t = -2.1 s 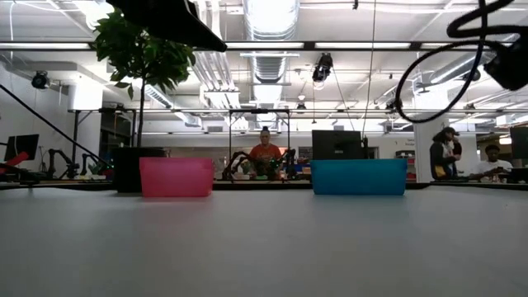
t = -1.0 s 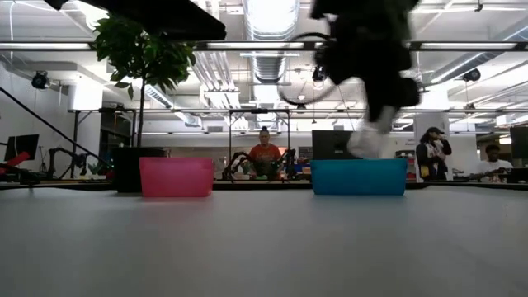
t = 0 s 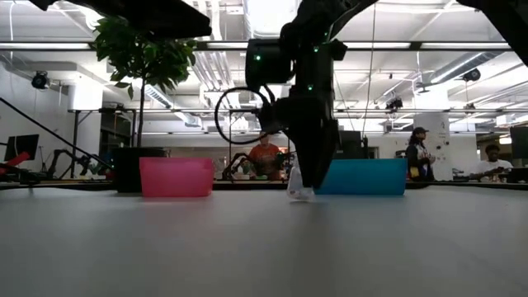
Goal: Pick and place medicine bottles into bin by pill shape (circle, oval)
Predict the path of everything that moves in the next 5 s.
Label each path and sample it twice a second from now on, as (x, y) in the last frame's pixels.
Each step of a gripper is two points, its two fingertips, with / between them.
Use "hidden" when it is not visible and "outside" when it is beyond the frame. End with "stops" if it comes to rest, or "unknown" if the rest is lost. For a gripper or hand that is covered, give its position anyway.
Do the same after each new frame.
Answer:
small clear medicine bottle with white cap: (302, 177) (295, 178) (300, 179) (300, 179) (300, 179) (293, 171) (269, 155) (222, 154) (175, 153) (174, 164) hidden
robot's left gripper: (211, 30)/(208, 23) (212, 27)/(210, 19) (243, 47)/(246, 36) (291, 105)/(299, 102) (301, 146)/(318, 147) (302, 162)/(313, 165) (275, 125)/(281, 124) (199, 98)/(208, 99) (174, 136)/(185, 137) (171, 145)/(182, 145) (173, 158)/(184, 159)
robot's right gripper: (312, 179)/(319, 182) (313, 134)/(319, 139) (323, 72)/(318, 83) outside/(340, 11) (359, 2)/(351, 11) (357, 9)/(350, 17) (356, 17)/(349, 24) (358, 26)/(350, 33) (358, 27)/(350, 33) stops

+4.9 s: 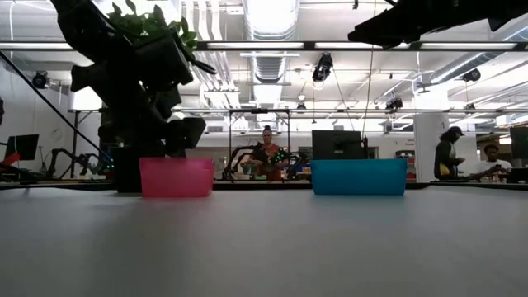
robot's left gripper: (171, 157)/(182, 158) (171, 156)/(186, 158) (181, 135)/(193, 133) (176, 74)/(171, 69) (170, 68)/(164, 63) (149, 68)/(143, 64) (131, 58)/(128, 56) (129, 66)/(127, 64) (134, 84)/(132, 83) (136, 90)/(134, 89) (137, 95)/(136, 95)
robot's right gripper: (356, 31)/(349, 36) (356, 31)/(349, 37) (358, 37)/(351, 44) (354, 24)/(347, 33) (358, 30)/(351, 38) (377, 46)/(370, 53) (397, 41)/(390, 48) (410, 49)/(402, 55) (413, 71)/(404, 76) (413, 91)/(405, 94) (412, 97)/(405, 103)

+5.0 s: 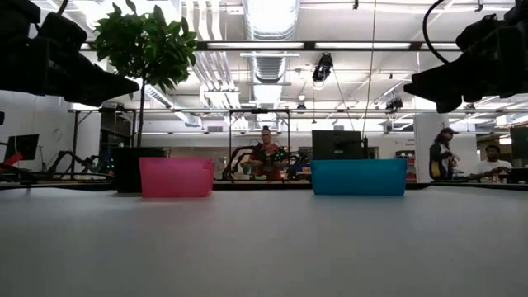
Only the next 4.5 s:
robot's left gripper: (137, 95)/(136, 95) (138, 102)/(136, 101) (138, 107)/(137, 106) stops

